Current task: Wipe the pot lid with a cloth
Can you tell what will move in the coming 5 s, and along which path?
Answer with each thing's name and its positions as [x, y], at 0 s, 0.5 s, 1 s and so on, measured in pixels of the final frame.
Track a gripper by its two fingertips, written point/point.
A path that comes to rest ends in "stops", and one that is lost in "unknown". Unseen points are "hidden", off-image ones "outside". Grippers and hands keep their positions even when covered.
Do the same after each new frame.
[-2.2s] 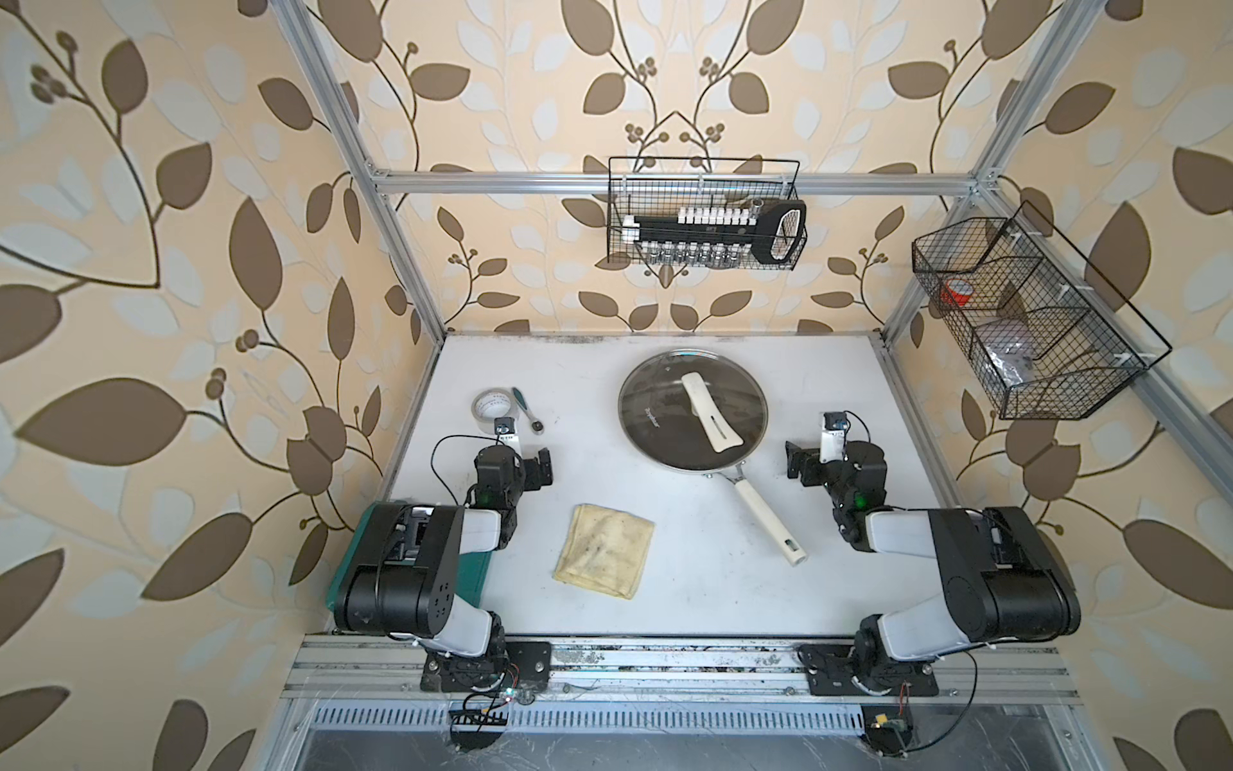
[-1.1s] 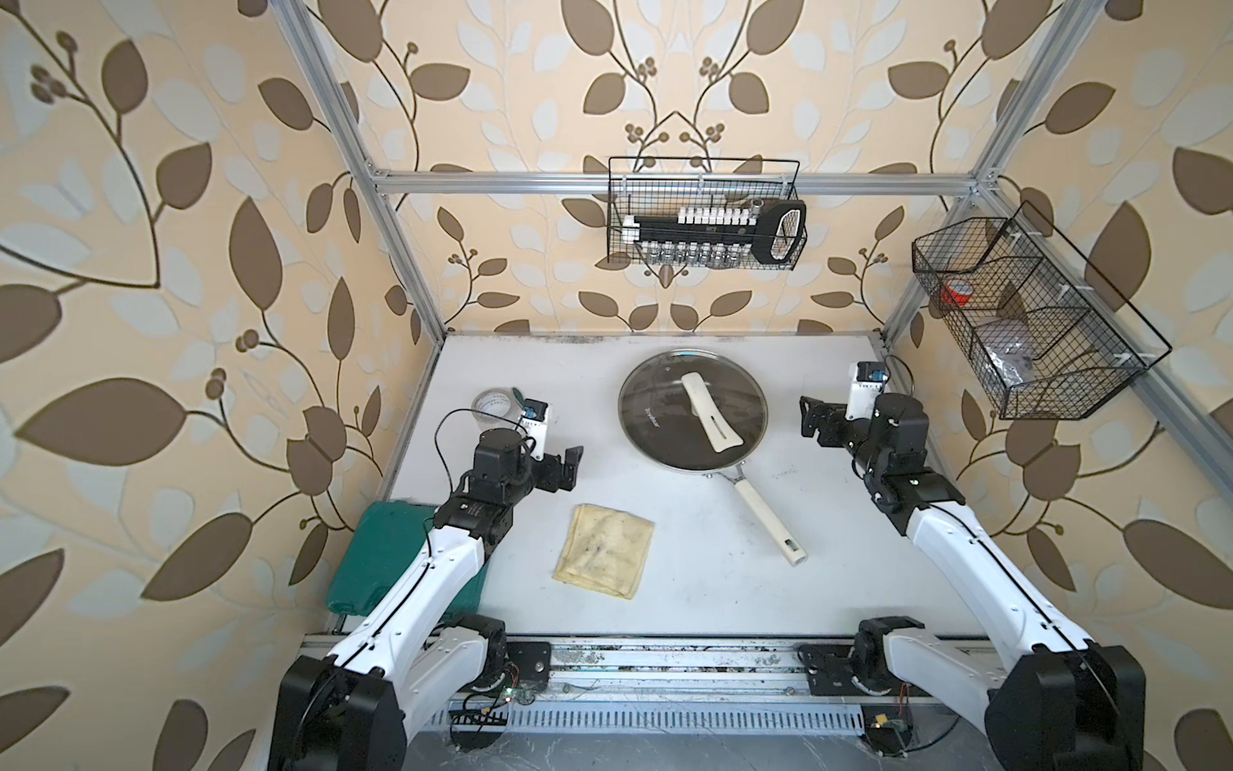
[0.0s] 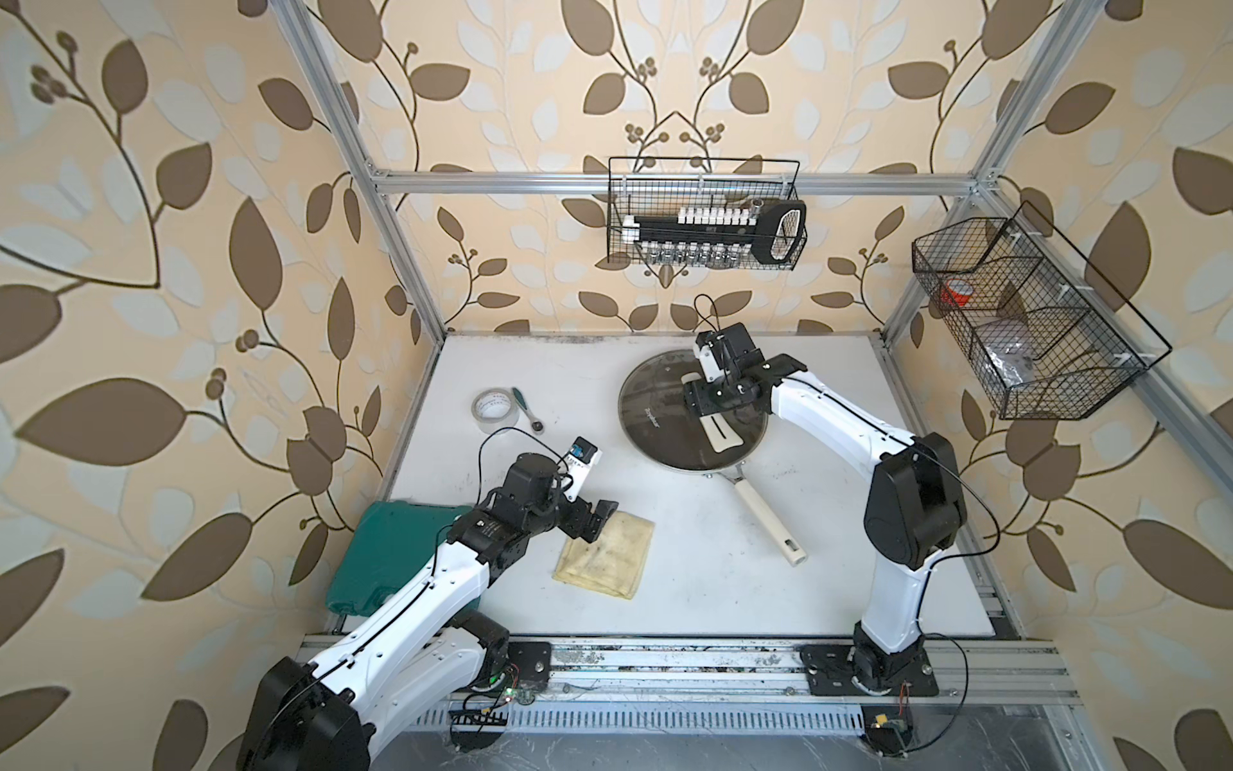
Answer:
glass pot lid with cream handle: [694, 409] [694, 409] [694, 409] [694, 409] [711, 404] [713, 403] [706, 392] [711, 389] [718, 388] [725, 387] [730, 387]
robot's left gripper: [576, 478]/[615, 506] [577, 478]/[616, 506] [577, 477]/[616, 505] [578, 477]/[617, 505] [579, 479]/[618, 505] [563, 478]/[608, 491] [559, 508]/[609, 497] [575, 532]/[625, 525] [582, 547]/[625, 540] [611, 541]/[613, 541] [562, 547]/[613, 537]
robot's right gripper: [686, 404]/[719, 396] [688, 409]/[713, 403] [692, 412]/[709, 407] [692, 411]/[710, 406] [710, 400]/[727, 400] [720, 402]/[736, 404] [718, 391]/[733, 392] [730, 385]/[745, 386] [732, 392]/[747, 394] [740, 387]/[755, 390] [744, 388]/[758, 392]

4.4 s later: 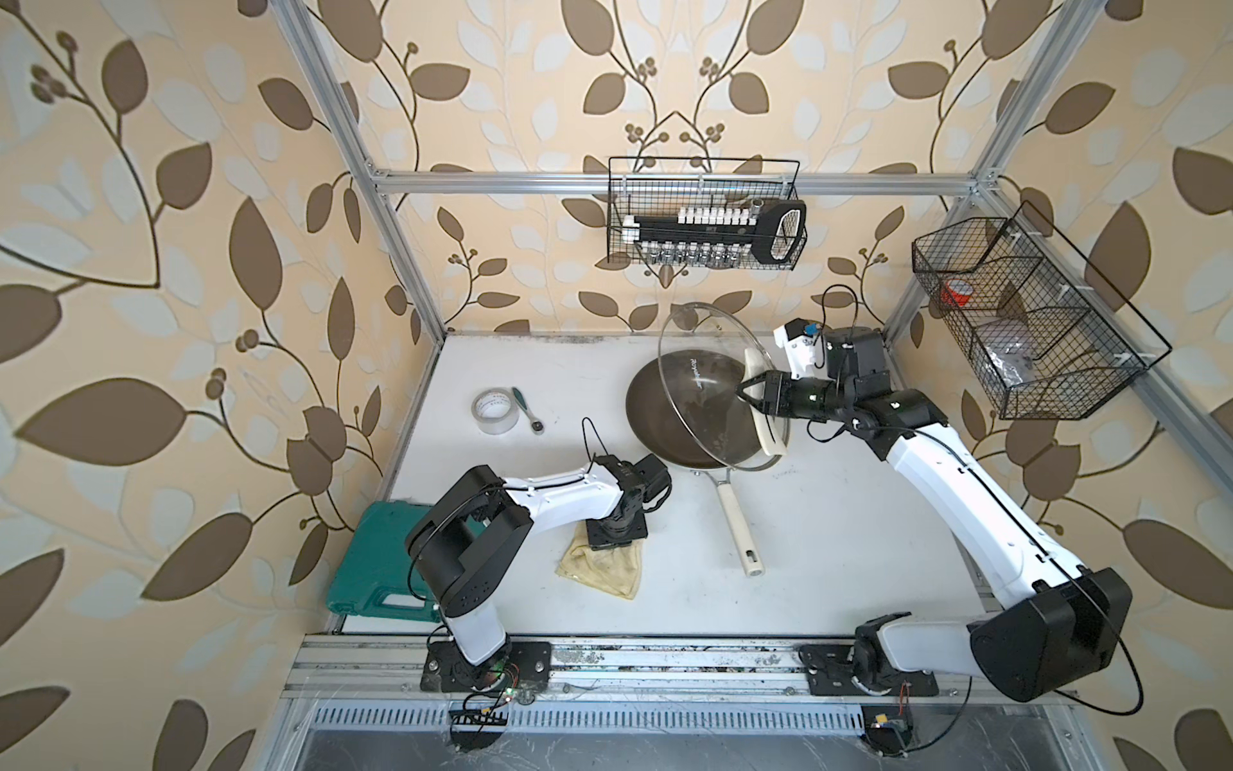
glass pot lid with cream handle: [724, 387] [729, 387] [726, 390] [726, 390] [725, 385] [709, 372] [693, 372] [688, 364] [690, 345] [692, 326] [688, 337]
yellow cloth: [603, 555] [592, 562] [588, 564] [589, 549] [588, 480] [640, 406] [668, 356] [668, 348] [667, 355] [688, 385] [682, 349]
robot's left gripper: [612, 541]/[614, 541] [566, 543]/[616, 535] [563, 561]/[612, 550] [595, 554]/[597, 554] [581, 491]/[583, 490] [643, 394]/[645, 393] [674, 343]/[675, 342] [669, 310]/[670, 309] [666, 338]/[668, 336] [700, 384]/[702, 383] [698, 340]/[700, 340]
robot's right gripper: [737, 389]/[751, 391] [745, 387]/[759, 391] [739, 394]/[753, 397] [742, 395]/[756, 399] [746, 386]/[754, 395] [728, 369]/[728, 382] [703, 376]/[701, 390] [707, 370]/[704, 386] [709, 354]/[705, 368] [713, 329]/[710, 345] [706, 339]/[703, 355]

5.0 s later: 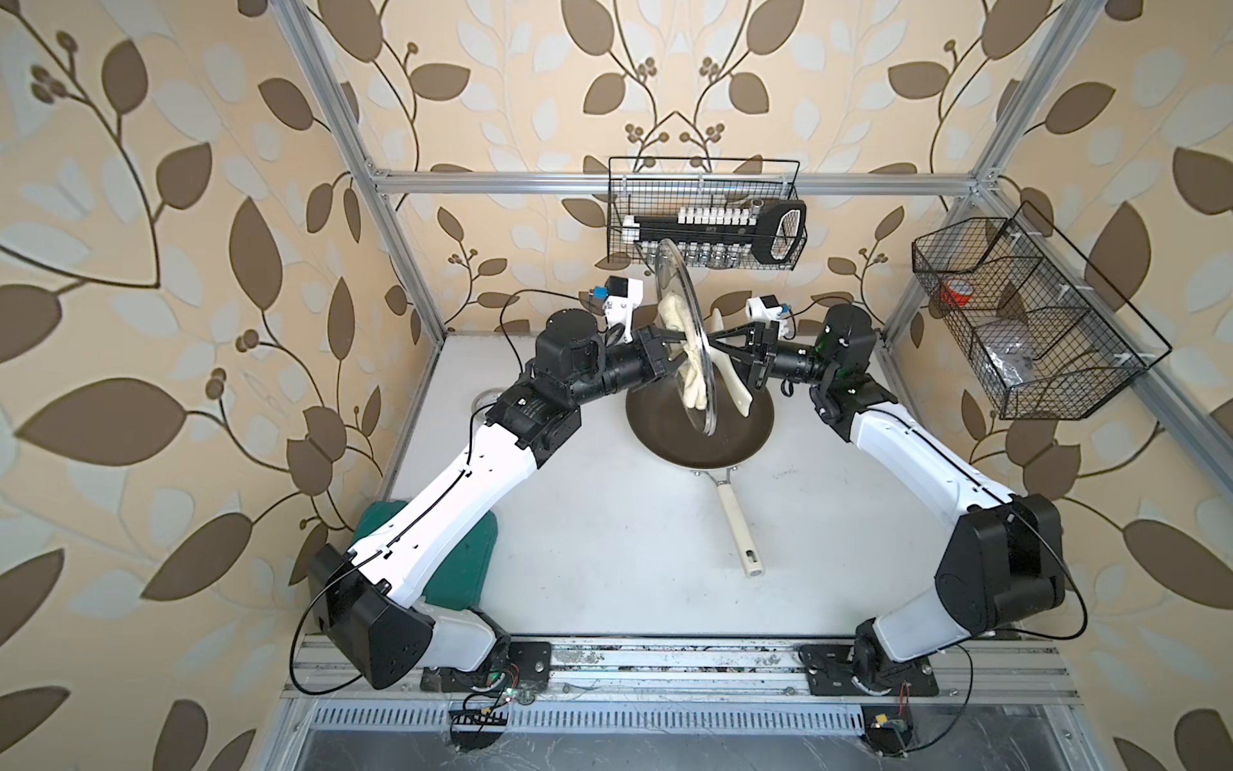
yellow cloth: [682, 349] [674, 295] [674, 307] [674, 320] [674, 333] [673, 350] [672, 366] [682, 366] [655, 278] [659, 312] [672, 374]
robot's left gripper: [698, 340]/[700, 340] [683, 288]/[685, 287] [683, 333]/[684, 332] [701, 380]/[703, 379] [686, 299]/[687, 298] [676, 283]/[678, 282] [681, 364]/[683, 363] [696, 361]/[698, 360] [668, 273]/[670, 273] [668, 310]/[670, 309] [683, 369]/[685, 368]

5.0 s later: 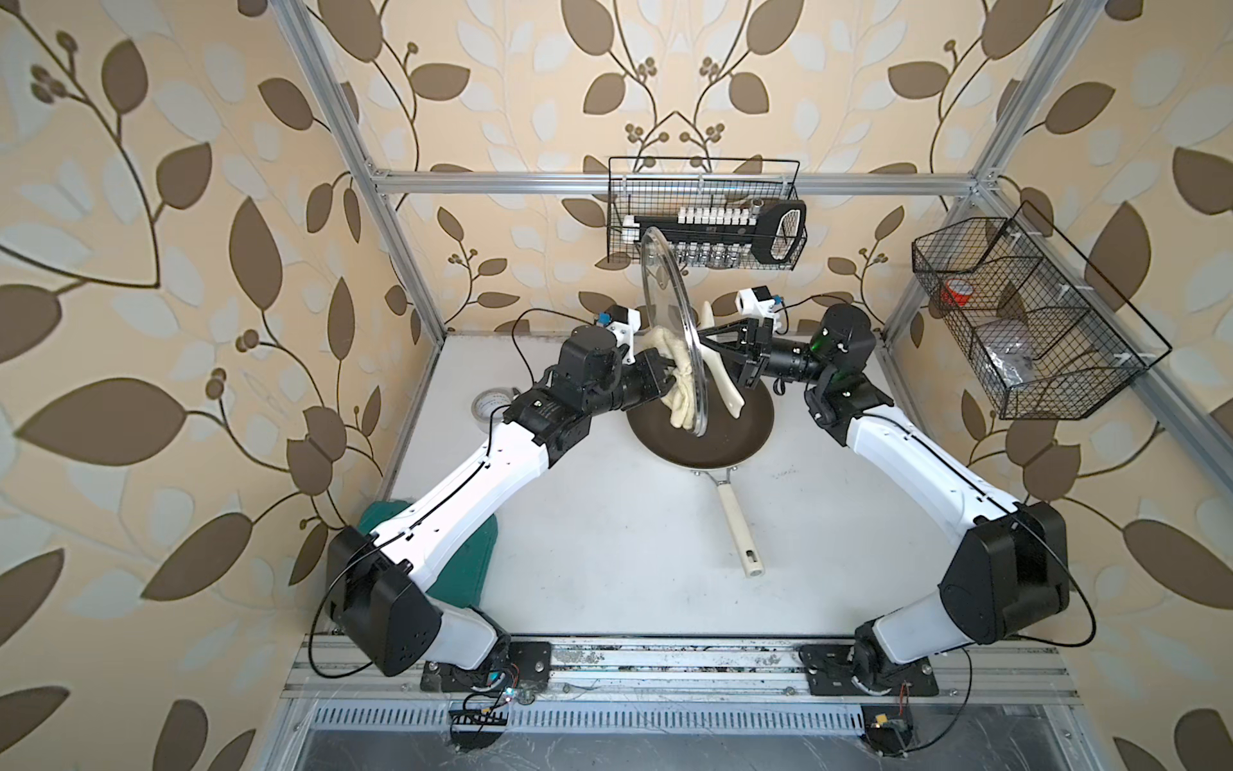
glass pot lid with cream handle: [674, 332] [671, 335] [669, 332] [677, 326] [684, 355] [669, 400] [670, 397] [680, 373] [683, 364] [666, 387] [638, 426]
yellow cloth: [672, 374] [654, 316] [653, 303] [663, 358] [638, 360] [627, 350] [631, 365] [642, 398] [639, 409] [626, 381] [641, 360]
robot's left gripper: [683, 369]/[685, 368] [669, 314]/[671, 314] [659, 300]/[661, 299] [684, 376]/[685, 375] [631, 369]/[633, 369] [626, 332]/[629, 332] [623, 353]/[625, 353] [640, 386]/[643, 386] [650, 405]/[653, 404] [602, 362]/[605, 361] [633, 340]/[636, 339]
robot's right gripper: [696, 336]/[692, 350] [688, 341]/[685, 355] [690, 337]/[686, 352] [699, 328]/[697, 343] [704, 348]/[709, 358] [674, 412]/[688, 405] [681, 413]/[697, 397] [687, 385]/[705, 372] [683, 372]/[702, 360] [669, 401]/[684, 383] [654, 441]/[661, 416]

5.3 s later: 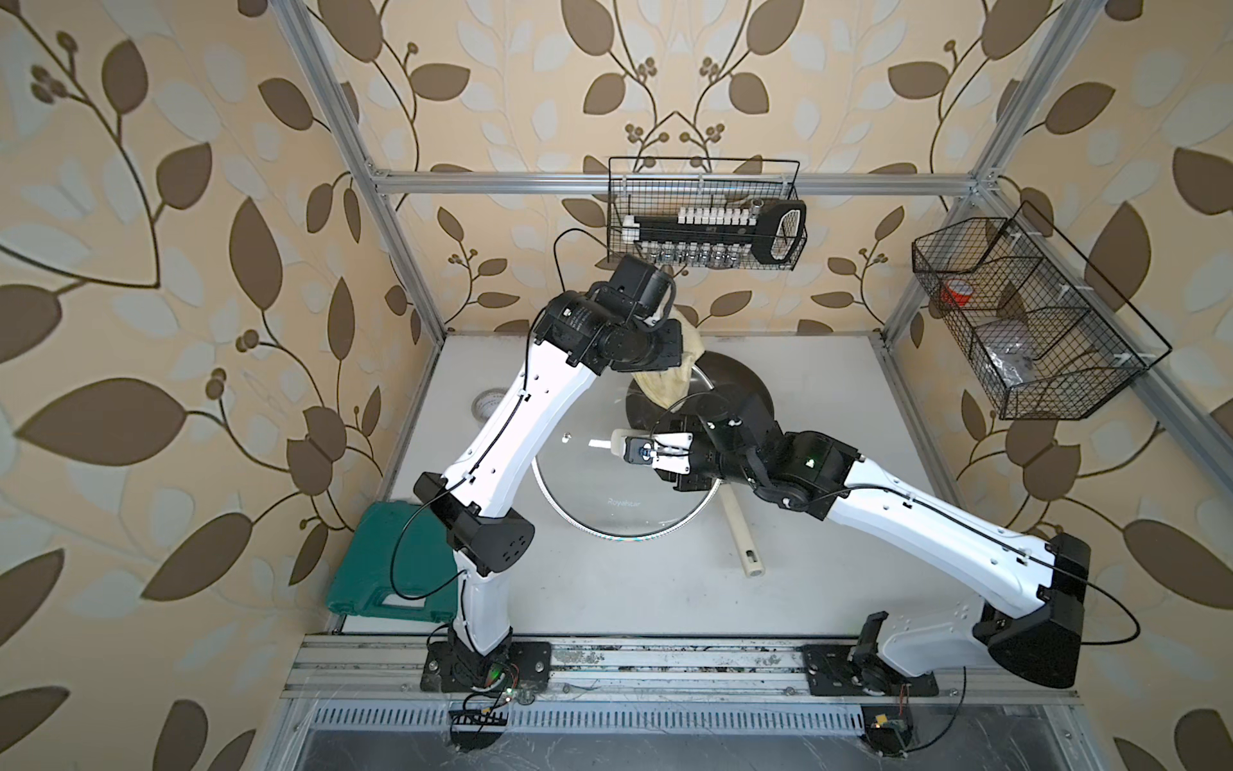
glass pot lid with cream handle: [624, 449] [628, 440] [645, 406] [663, 374] [668, 358] [665, 377] [647, 408] [624, 428] [665, 398] [704, 392] [720, 396]
yellow cloth: [669, 359] [666, 367] [624, 366] [632, 395] [647, 409] [620, 387] [632, 364] [672, 358] [593, 359] [572, 424] [579, 482]
robot's left gripper: [669, 354]/[671, 354] [680, 366]/[683, 366] [617, 353]/[619, 352] [632, 383]/[634, 383] [662, 406]/[665, 405] [600, 377]/[603, 376] [631, 336]/[633, 335] [676, 359]/[678, 358] [592, 344]/[594, 343] [553, 422]/[555, 421] [575, 474]/[577, 473]
robot's right gripper: [646, 459]/[649, 432] [643, 456]/[645, 430] [662, 421]/[670, 398] [674, 380]/[691, 361] [671, 371]/[689, 355] [674, 392]/[689, 373] [654, 436]/[661, 411] [636, 439]/[641, 414] [674, 405]/[686, 383] [720, 402]/[737, 387] [728, 400]/[746, 387]

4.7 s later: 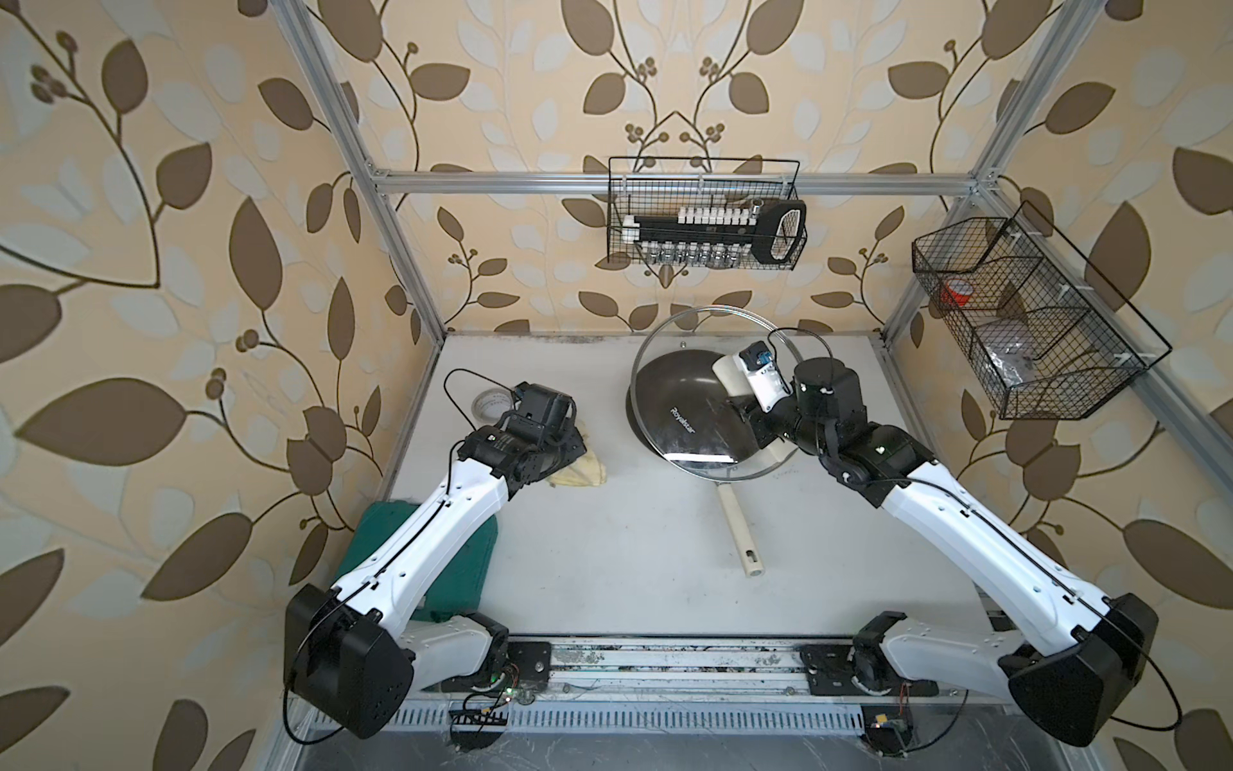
yellow cloth: [574, 459] [582, 497] stops
robot's left gripper: [566, 447]/[568, 446] [578, 484]/[580, 483] [552, 502]/[592, 474] [538, 435]/[589, 426] [568, 415]/[613, 444] [584, 420]/[623, 456] [586, 421]/[625, 455] [590, 421]/[629, 452] [586, 419]/[628, 444] [514, 427]/[561, 432] [495, 439]/[540, 438]
robot's right gripper: [727, 400]/[745, 387] [729, 403]/[747, 391] [733, 402]/[752, 391] [717, 407]/[735, 399] [700, 406]/[718, 398] [697, 399]/[713, 392] [699, 405]/[716, 398] [700, 407]/[717, 400] [687, 384]/[728, 370] [789, 414]/[837, 413] [803, 445]/[850, 447]

